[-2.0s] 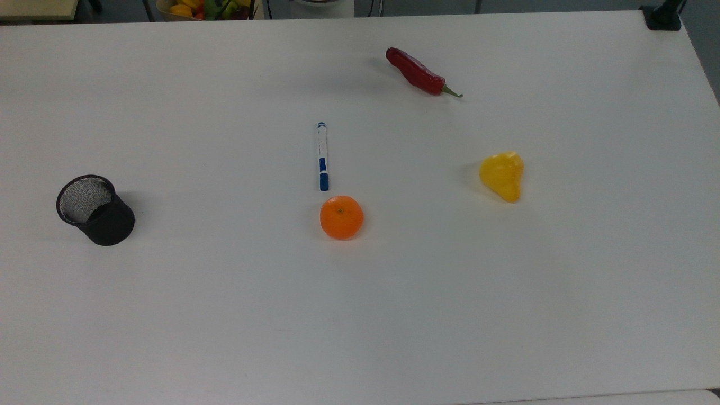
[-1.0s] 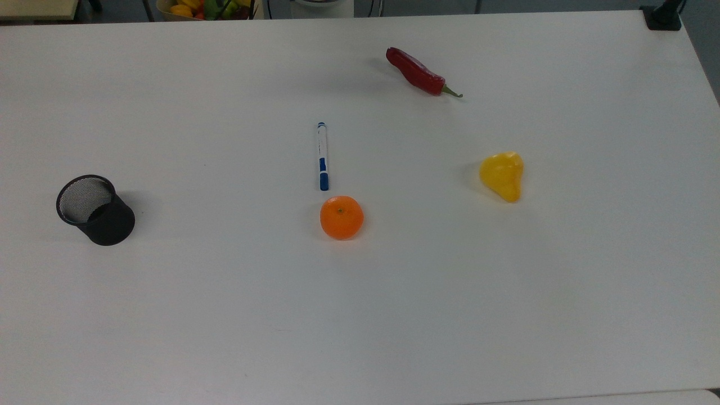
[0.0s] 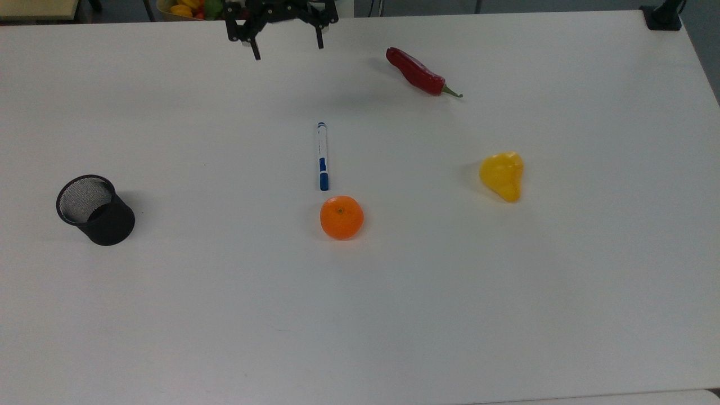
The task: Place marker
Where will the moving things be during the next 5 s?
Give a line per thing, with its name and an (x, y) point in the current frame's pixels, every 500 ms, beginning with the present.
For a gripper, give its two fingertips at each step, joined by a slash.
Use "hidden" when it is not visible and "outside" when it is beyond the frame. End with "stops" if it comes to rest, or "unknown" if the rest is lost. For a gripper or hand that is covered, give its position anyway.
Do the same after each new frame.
white marker with blue cap: (323, 156) (323, 156) (323, 156) (323, 156) (321, 156) (320, 156) (320, 156) (312, 137) (287, 88) (249, 62) (174, 75)
gripper: (260, 57)/(317, 47) (274, 106)/(328, 98) (288, 140)/(336, 134) (299, 163)/(334, 161) (307, 171)/(327, 169) (312, 172)/(328, 170) (316, 172)/(324, 171) (308, 155)/(317, 155) (285, 104)/(295, 105) (252, 64)/(262, 65) (164, 80)/(175, 82)

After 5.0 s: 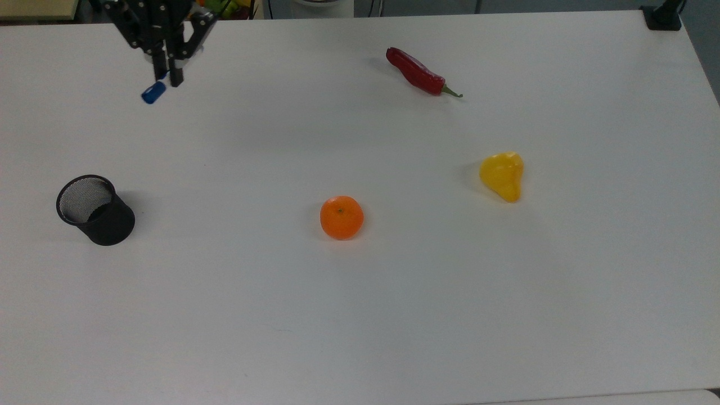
white marker with blue cap: (173, 75) (83, 129) (38, 169) (52, 191) (70, 207) (83, 214) stops
gripper: (163, 80)/(174, 82) (68, 130)/(79, 134) (23, 170)/(32, 174) (38, 196)/(47, 200) (52, 206)/(60, 210) (44, 198)/(73, 213) (19, 160)/(66, 185) (57, 91)/(106, 113) (147, 10)/(201, 27) (244, 8)/(305, 18) (258, 24)/(321, 23)

